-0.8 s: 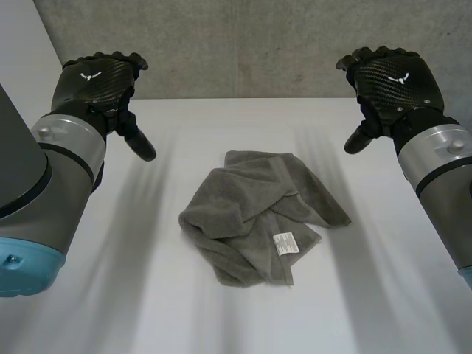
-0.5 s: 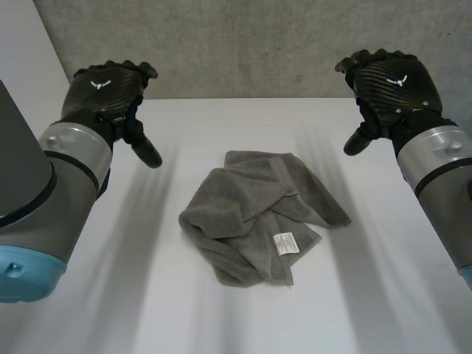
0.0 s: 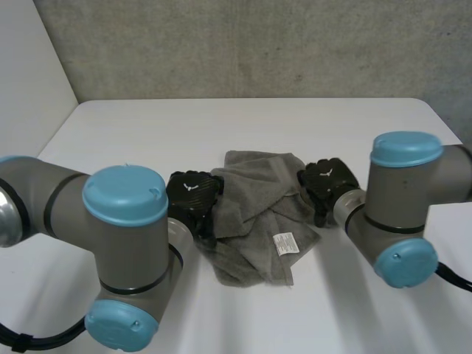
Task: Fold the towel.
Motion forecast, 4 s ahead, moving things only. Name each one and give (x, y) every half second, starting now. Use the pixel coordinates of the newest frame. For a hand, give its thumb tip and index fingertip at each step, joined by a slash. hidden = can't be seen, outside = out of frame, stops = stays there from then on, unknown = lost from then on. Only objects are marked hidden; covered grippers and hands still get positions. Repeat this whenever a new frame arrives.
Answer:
gray towel: (259, 213) (254, 211) (249, 180) (243, 167) (236, 218) (235, 220) (241, 215) (245, 209) (241, 165)
left robot hand: (211, 244)/(221, 187) (205, 216)/(213, 166) (175, 158)/(186, 115) (149, 144)/(164, 99) (151, 236)/(166, 183) (128, 276)/(144, 225) (133, 272)/(150, 216) (130, 226)/(140, 184) (86, 138)/(99, 105)
right robot hand: (319, 223)/(302, 183) (321, 203)/(307, 173) (351, 144)/(332, 116) (376, 113)/(351, 82) (350, 175)/(330, 152) (348, 186)/(330, 163) (345, 196)/(327, 173) (346, 194)/(329, 172) (400, 134)/(373, 105)

